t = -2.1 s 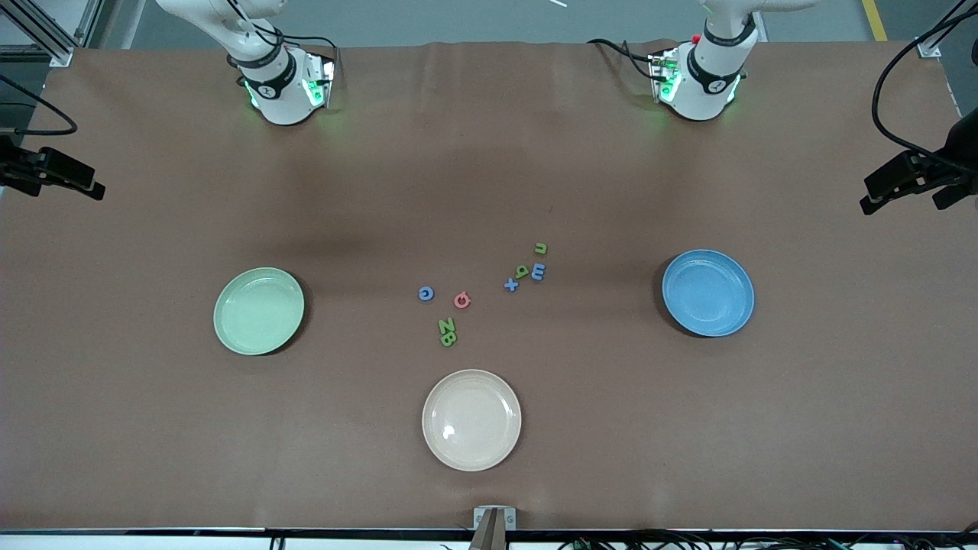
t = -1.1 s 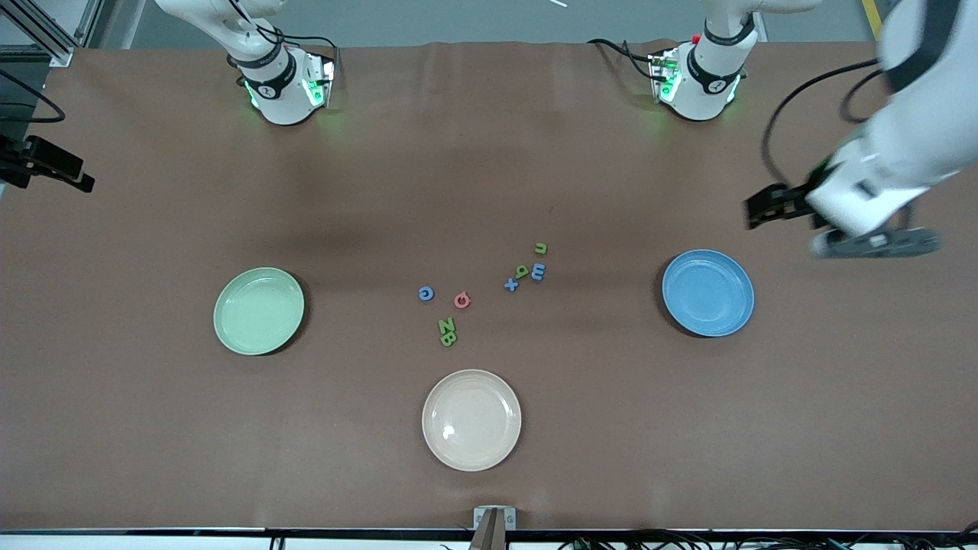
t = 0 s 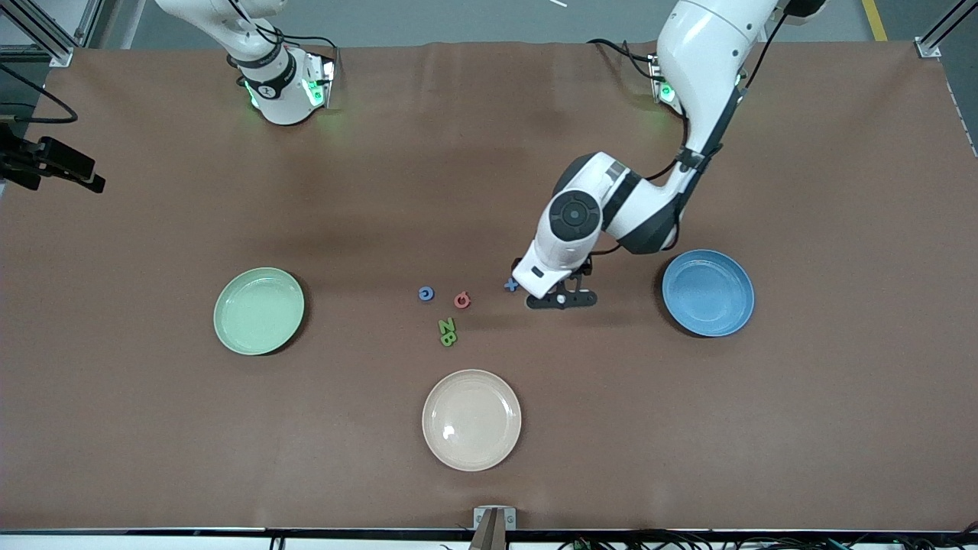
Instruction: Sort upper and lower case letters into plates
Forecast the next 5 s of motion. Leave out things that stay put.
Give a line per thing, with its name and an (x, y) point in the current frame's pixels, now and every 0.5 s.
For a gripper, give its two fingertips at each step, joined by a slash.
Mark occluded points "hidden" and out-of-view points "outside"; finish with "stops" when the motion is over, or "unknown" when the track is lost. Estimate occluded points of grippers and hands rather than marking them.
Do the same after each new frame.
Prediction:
robot's left gripper: (526, 278)/(568, 276) (524, 262)/(563, 260) (531, 256)/(562, 254) (530, 253)/(559, 252) (530, 250)/(554, 250) (534, 250)/(551, 250) (534, 250)/(546, 249) (550, 256)/(562, 254) (643, 276)/(657, 275) (713, 290)/(726, 291) (713, 293)/(726, 294)
robot's right gripper: (43, 186)/(102, 188) (43, 186)/(103, 188) (44, 186)/(104, 188) (39, 183)/(100, 182) (35, 185)/(97, 184) (36, 186)/(98, 184) (40, 186)/(100, 186) (33, 185)/(94, 185) (65, 249)/(121, 250) (153, 291)/(198, 303) (270, 300)/(305, 322)

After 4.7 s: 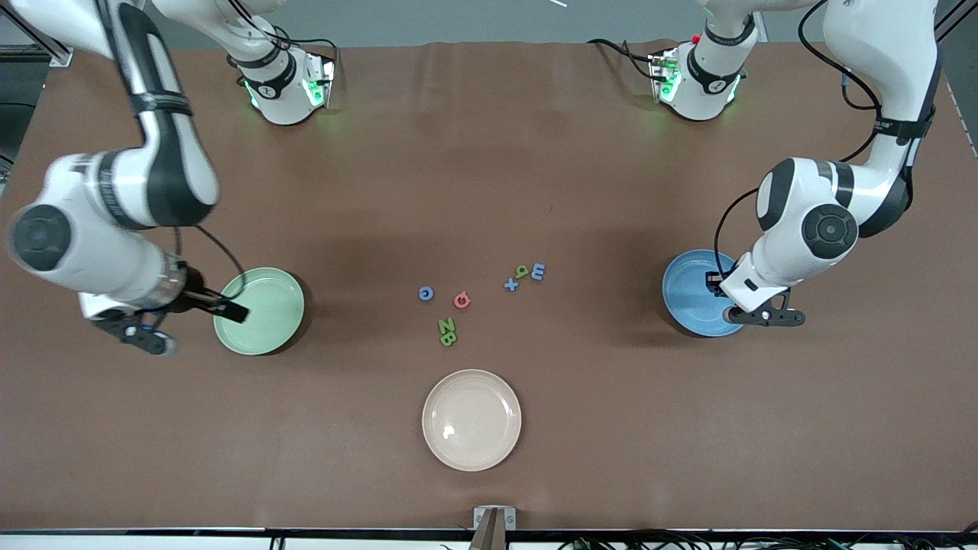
robot's left gripper: (717, 293)/(731, 294) (714, 290)/(726, 291) (711, 286)/(724, 287) (706, 284)/(723, 286) (677, 293)/(719, 297) (601, 286)/(643, 283) (559, 293)/(587, 266) (536, 282)/(551, 246) (523, 279)/(537, 245) (532, 288)/(545, 254) (532, 289)/(544, 257)
robot's right gripper: (203, 296)/(244, 315) (305, 304)/(336, 328) (370, 298)/(396, 324) (400, 289)/(421, 313) (409, 288)/(425, 307) (418, 285)/(432, 302) (419, 287)/(430, 300) (419, 290)/(430, 302) (408, 297)/(417, 308) (312, 301)/(324, 309) (251, 286)/(263, 292)

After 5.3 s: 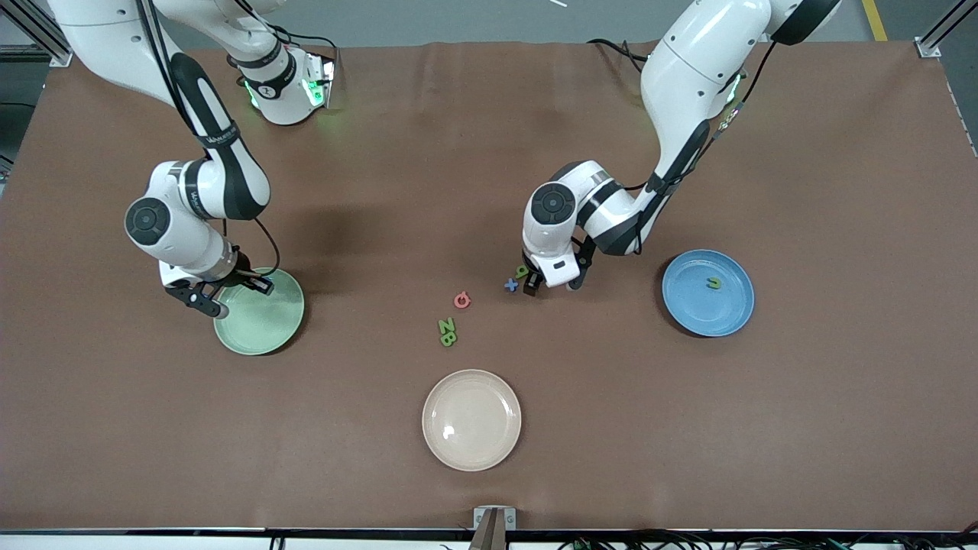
robot's left gripper: (532, 288)/(544, 259) (532, 286)/(540, 265) (532, 284)/(538, 269) (552, 301)/(559, 286) (635, 301)/(647, 289) (704, 299)/(720, 293) (712, 303)/(729, 299) (712, 309)/(728, 307) (708, 313)/(734, 309) (656, 311)/(698, 309) (563, 269)/(605, 269)
robot's right gripper: (256, 284)/(268, 290) (264, 282)/(276, 288) (252, 284)/(280, 298) (274, 287)/(307, 307) (353, 296)/(383, 321) (393, 308)/(419, 336) (401, 310)/(425, 339) (421, 311)/(442, 341) (433, 306)/(452, 335) (440, 318)/(448, 331) (397, 325)/(406, 337)

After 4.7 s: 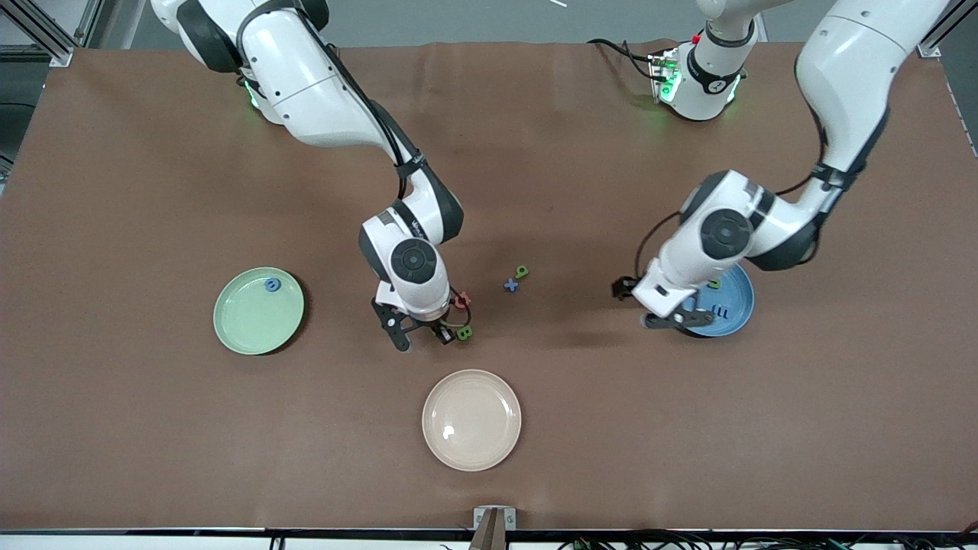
robot's left gripper: (624, 298)/(665, 296) (539, 255)/(579, 257) (516, 260)/(555, 261) (509, 259)/(544, 261) (509, 265)/(538, 266) (509, 268)/(534, 269) (515, 271)/(528, 271) (515, 271)/(527, 271) (529, 280)/(541, 280) (579, 288)/(592, 287) (666, 280)/(680, 280)
robot's right gripper: (434, 320)/(442, 332) (359, 327)/(370, 338) (252, 308)/(265, 316) (262, 298)/(274, 304) (278, 299)/(290, 305) (270, 297)/(295, 311) (301, 302)/(333, 325) (384, 310)/(410, 340) (431, 318)/(447, 353) (453, 317)/(467, 353) (461, 313)/(474, 344)

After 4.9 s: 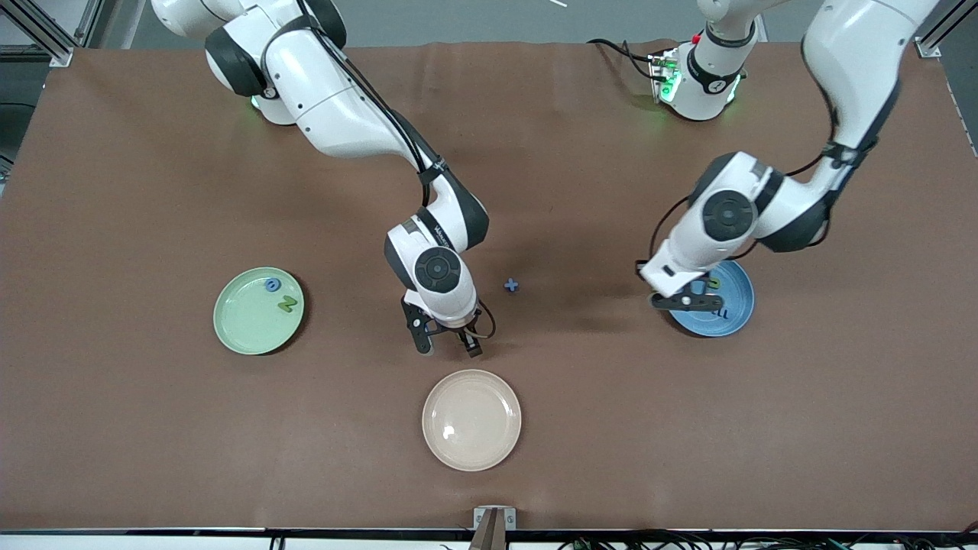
robot's left gripper: (651, 282)/(665, 282) (699, 274)/(712, 276) (698, 268)/(711, 270) (693, 270)/(706, 272) (693, 271)/(706, 274) (689, 279)/(720, 285) (636, 275)/(677, 280) (553, 263)/(594, 263) (512, 280)/(551, 278) (491, 284)/(529, 282) (496, 285)/(522, 284)
robot's right gripper: (461, 313)/(474, 345) (463, 319)/(472, 340) (449, 324)/(453, 334) (354, 331)/(362, 341) (253, 311)/(262, 318) (223, 306)/(233, 311) (235, 299)/(245, 303) (229, 296)/(253, 306) (282, 292)/(313, 313) (360, 284)/(386, 312) (411, 292)/(431, 324)

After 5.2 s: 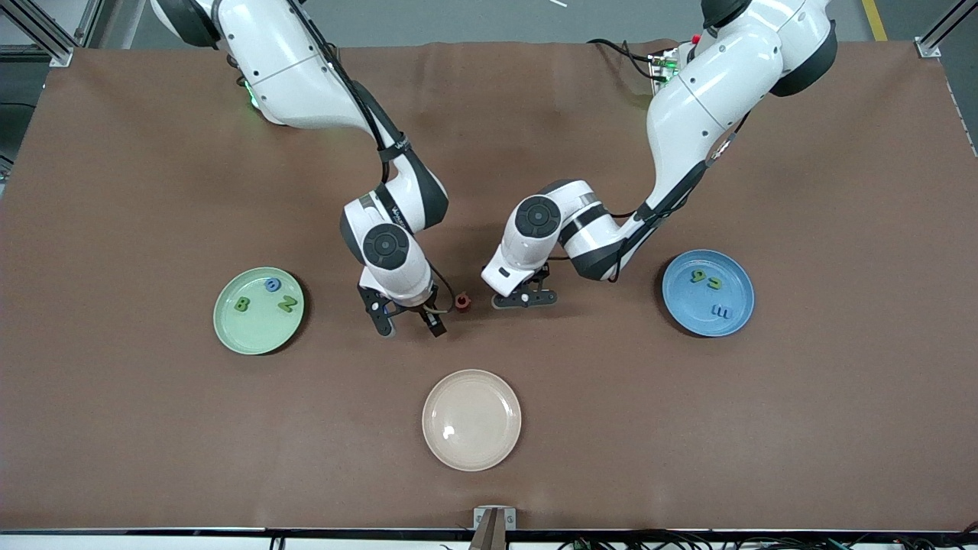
robot's left gripper: (498, 286)/(520, 284) (500, 286)/(519, 285) (502, 287)/(517, 286) (504, 289)/(518, 288) (526, 308)/(540, 306) (618, 304)/(633, 303) (720, 295)/(735, 295) (729, 301)/(744, 303) (715, 303)/(729, 305) (716, 303)/(730, 305) (716, 308)/(753, 311)
robot's right gripper: (421, 294)/(438, 326) (439, 288)/(453, 315) (450, 292)/(459, 308) (455, 293)/(464, 309) (456, 291)/(466, 307) (453, 297)/(460, 309) (400, 306)/(409, 318) (298, 310)/(310, 319) (257, 310)/(270, 317) (243, 312)/(256, 319) (249, 312)/(261, 318)

